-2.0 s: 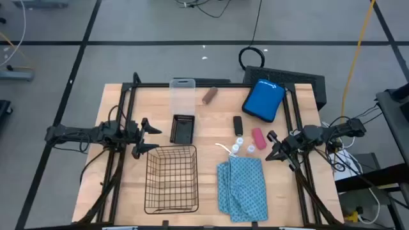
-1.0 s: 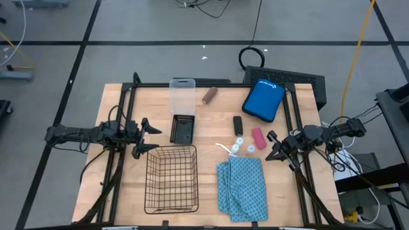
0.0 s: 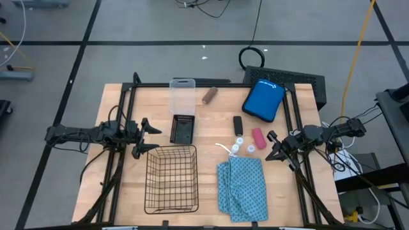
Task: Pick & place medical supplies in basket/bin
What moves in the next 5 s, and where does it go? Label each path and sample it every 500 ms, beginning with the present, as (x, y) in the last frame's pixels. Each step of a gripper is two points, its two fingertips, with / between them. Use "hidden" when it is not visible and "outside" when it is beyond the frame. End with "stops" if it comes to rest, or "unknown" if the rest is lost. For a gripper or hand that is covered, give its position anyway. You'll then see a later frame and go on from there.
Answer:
robot's right gripper: (264, 162)/(264, 162) (264, 162)/(264, 162) (264, 162)/(264, 162) (264, 162)/(264, 162) (264, 162)/(264, 162) (265, 161)/(265, 161) (266, 158)/(266, 158) (261, 140)/(261, 140) (265, 153)/(265, 153) (275, 203)/(267, 195) (259, 213)/(253, 205)

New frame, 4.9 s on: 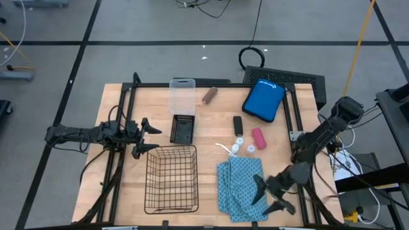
blue patterned drawstring pouch: (242, 188) (242, 188) (242, 188) (241, 188) (237, 189) (233, 193) (231, 195) (232, 190) (238, 181) (240, 185) (235, 179)
robot's right gripper: (262, 216)/(253, 207) (268, 203)/(270, 197) (265, 191)/(270, 188) (258, 182)/(262, 180) (251, 179)/(254, 176) (251, 181)/(253, 178) (251, 179)/(251, 177) (245, 182)/(245, 182) (249, 183)/(249, 183) (255, 191)/(255, 191) (254, 189)/(254, 189)

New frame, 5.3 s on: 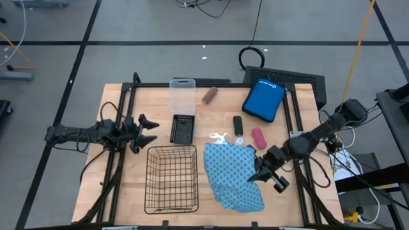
blue patterned drawstring pouch: (233, 176) (230, 174) (233, 177) (235, 178) (232, 177) (226, 174) (219, 170) (211, 165) (210, 163) stops
robot's left gripper: (160, 125)/(158, 136) (162, 119)/(163, 125) (169, 127)/(166, 133) (195, 141)/(190, 154) (211, 159)/(202, 174) (206, 177)/(192, 194) (210, 168)/(199, 186) (209, 167)/(197, 185) (209, 166)/(197, 184) (210, 163)/(199, 181) (212, 157)/(202, 175)
robot's right gripper: (248, 179)/(248, 179) (246, 175)/(246, 175) (253, 179)/(253, 179) (255, 181)/(255, 181) (257, 179)/(257, 179) (253, 176)/(253, 176) (238, 165)/(238, 165) (229, 158)/(229, 158) (227, 152)/(227, 152) (227, 147)/(227, 147) (235, 162)/(235, 162)

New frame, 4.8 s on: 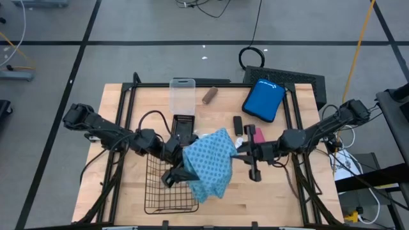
blue patterned drawstring pouch: (209, 163) (217, 159) (215, 154) (213, 147) (213, 140) (211, 141) (201, 145) (191, 153) (179, 174) (173, 180) (175, 177)
robot's left gripper: (211, 160)/(200, 178) (213, 154)/(203, 170) (209, 149)/(198, 166) (208, 137)/(202, 154) (209, 126)/(207, 141) (212, 125)/(212, 136) (210, 136)/(210, 137) (182, 153)/(182, 153) (171, 176)/(171, 176) (173, 172)/(173, 172) (173, 167)/(173, 167)
robot's right gripper: (229, 157)/(229, 157) (236, 158)/(236, 158) (234, 153)/(234, 153) (232, 142)/(232, 142) (231, 140)/(231, 140) (232, 146)/(232, 146) (232, 149)/(232, 148) (243, 149)/(246, 134) stops

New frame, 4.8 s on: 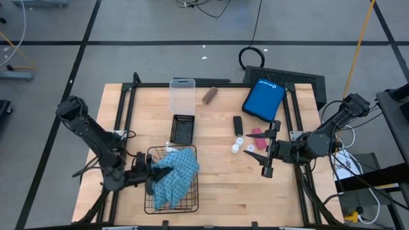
robot's left gripper: (173, 167)/(173, 168) (174, 171)/(174, 171) (179, 179)/(179, 179) (179, 175)/(179, 176) (173, 167)/(175, 177) (158, 149)/(163, 159) (173, 160)/(177, 173) (184, 158)/(188, 169) (179, 171)/(182, 181) (178, 174)/(181, 184) (180, 170)/(182, 178)

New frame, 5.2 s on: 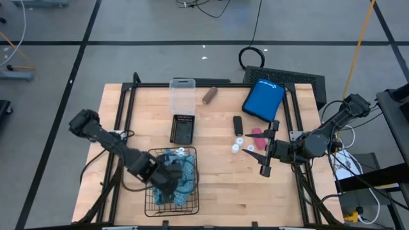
robot's left gripper: (175, 179)/(176, 183) (172, 195)/(172, 195) (174, 188)/(174, 188) (170, 173)/(170, 173) (170, 173)/(170, 173) (178, 170)/(178, 170) (186, 174)/(186, 175) (185, 176)/(185, 176) (181, 195)/(181, 195) (181, 191)/(181, 191) (173, 157)/(173, 157)

